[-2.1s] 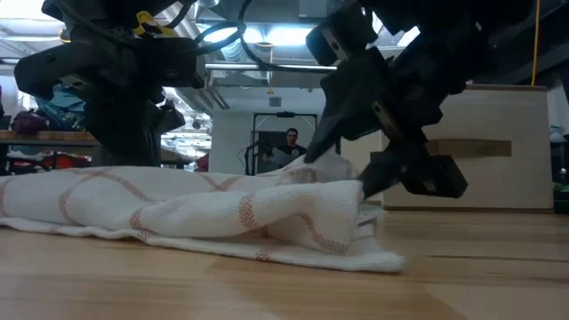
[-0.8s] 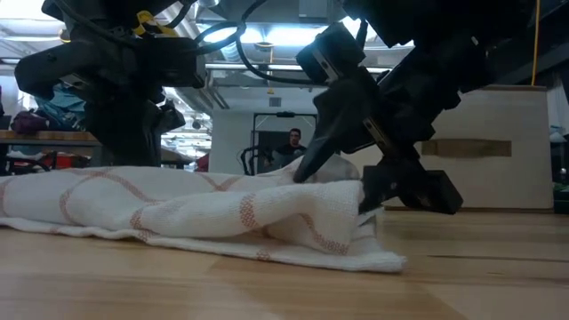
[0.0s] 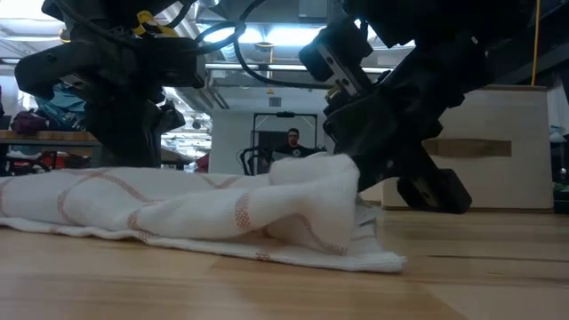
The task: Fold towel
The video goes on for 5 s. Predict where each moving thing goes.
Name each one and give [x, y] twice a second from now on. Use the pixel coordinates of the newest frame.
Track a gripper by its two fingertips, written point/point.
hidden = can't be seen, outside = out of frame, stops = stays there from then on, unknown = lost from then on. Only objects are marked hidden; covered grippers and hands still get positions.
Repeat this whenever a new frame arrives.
white towel with orange checks: [198, 210] [196, 212] [198, 216] [198, 216] [216, 230] [237, 217] [252, 173] [259, 173] [265, 173] stops
robot's left gripper: [157, 185]/[157, 185] [157, 185]/[157, 185] [161, 183]/[161, 183] [168, 132]/[168, 132] [125, 209]/[125, 209] outside [71, 155]/[71, 155] [123, 210]/[123, 210] [218, 199]/[218, 199] [244, 168]/[244, 168] [240, 89]/[239, 85]
robot's right gripper: [321, 189]/[323, 192] [385, 213]/[385, 213] [480, 225]/[485, 229] [322, 149]/[322, 150] [360, 204]/[360, 204] [427, 248]/[427, 248] [489, 260]/[489, 260] [484, 243]/[485, 243] [500, 236]/[500, 236] [466, 224]/[466, 225] [538, 226]/[530, 233]

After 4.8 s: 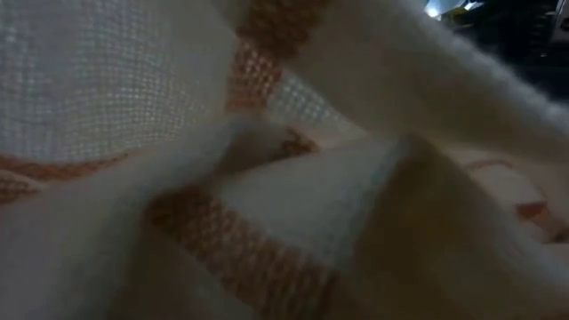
white towel with orange checks: [267, 173] [267, 173] [267, 173] [271, 173] [271, 173] [271, 170] [275, 168] [281, 166] [258, 164] [191, 164] [138, 164]
robot's left gripper: [259, 106]/[259, 106] [189, 72]/[169, 42] [63, 100]/outside outside outside [62, 232]/outside outside [11, 170]/[9, 170] outside outside outside
robot's right gripper: [515, 228]/[512, 232] outside/[515, 240] outside/[489, 237] outside/[465, 239] outside/[454, 237] [552, 246]/[461, 236] outside outside outside [227, 51]/[227, 51] [207, 113]/[208, 114]

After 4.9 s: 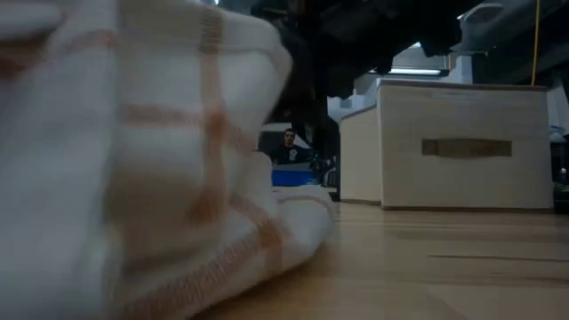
white towel with orange checks: [138, 164] [138, 164] [133, 164] [137, 164] [164, 168] [188, 169] [212, 158] [221, 164] [226, 176] [227, 191] [227, 209]
robot's left gripper: outside outside outside outside outside [93, 159]/[32, 80] outside [62, 144]/outside outside outside [311, 99]/[290, 63]
robot's right gripper: [208, 111]/[208, 112] [208, 122]/[209, 123] [209, 127]/[210, 128] [221, 144]/[221, 145] [228, 153]/[229, 153] [252, 179]/[253, 179] [254, 180]/[254, 181] stops

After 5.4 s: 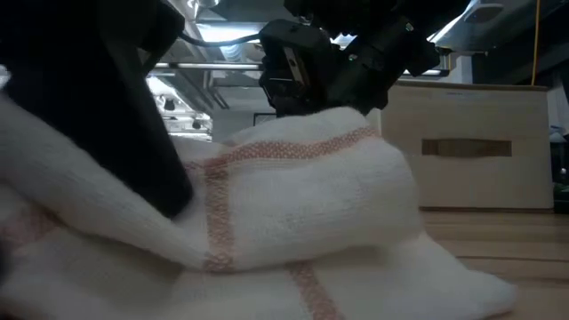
white towel with orange checks: [227, 222] [236, 223] [219, 181] [190, 160] [169, 178] [173, 182] [172, 174] [174, 191] [180, 199] [182, 195] [182, 201]
robot's left gripper: [190, 190]/[52, 242] [174, 286]/outside [203, 111]/[201, 111] [77, 115]/[77, 113] outside outside/[3, 183] [2, 109]/[9, 87] [6, 113]/[11, 109] [32, 105]/[35, 102] [76, 80]/[78, 78] [132, 76]/[135, 75]
robot's right gripper: [256, 181]/[256, 181] [256, 181]/[256, 181] [256, 181]/[257, 181] [270, 192]/[271, 192] [274, 192]/[274, 192] [275, 192]/[276, 193] [291, 204]/[291, 205] [290, 205]/[291, 205] [273, 171]/[273, 171] [269, 137]/[269, 137] [266, 141]/[276, 141]

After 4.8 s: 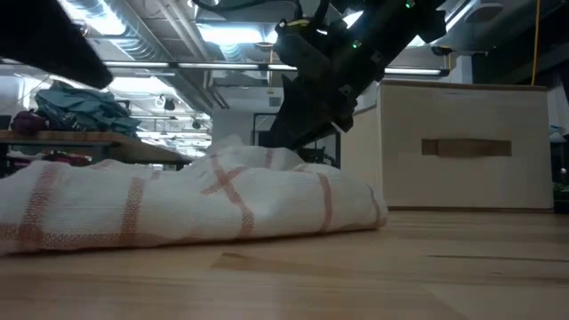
white towel with orange checks: [182, 201] [182, 201] [182, 201] [182, 203] [185, 205] [188, 207] [188, 206] [187, 206] [187, 205] [187, 207] [191, 209]
robot's left gripper: [109, 83]/[111, 82] [139, 81]/[142, 79] [155, 135]/[157, 135] [124, 210]/[126, 211] [115, 215]/[117, 216] [99, 219]/[100, 221] [142, 101]/[143, 98] [137, 52]/[134, 21] [183, 135]/[171, 100] [144, 222]/[116, 217] [130, 260]/[106, 273]
robot's right gripper: [266, 142]/[274, 145] [282, 139]/[285, 148] [276, 133]/[281, 140] [282, 101]/[281, 117] [273, 193]/[279, 192] [286, 196]/[290, 193] [301, 126]/[300, 129] [350, 104]/[330, 112] [356, 162]/[330, 157] [355, 220]/[329, 206] [349, 221]/[329, 211]

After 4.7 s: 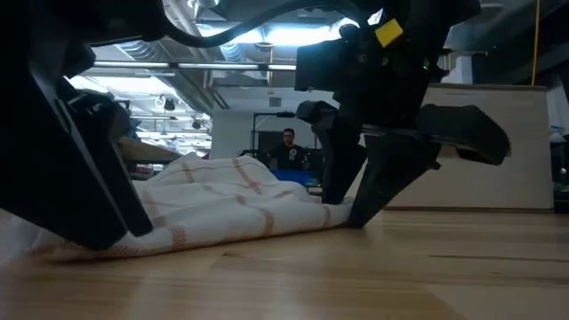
white towel with orange checks: [187, 208] [194, 209] [211, 211] [261, 156] [271, 146] [260, 154] [247, 164] [234, 174] [220, 185] [208, 189] [196, 192]
robot's left gripper: [141, 248]/[113, 256] [112, 271]/[98, 281] [65, 286]/[60, 289] outside outside [15, 3]/outside [107, 104]/[107, 102] [92, 167]/[91, 167] [99, 165]/[98, 165] stops
robot's right gripper: [351, 220]/[326, 207] [345, 219]/[335, 215] [379, 226]/[375, 225] outside outside outside [373, 110]/[373, 111] [385, 120]/[378, 127] [319, 44]/[320, 61] [196, 78]/[212, 96] [220, 183]/[221, 183]

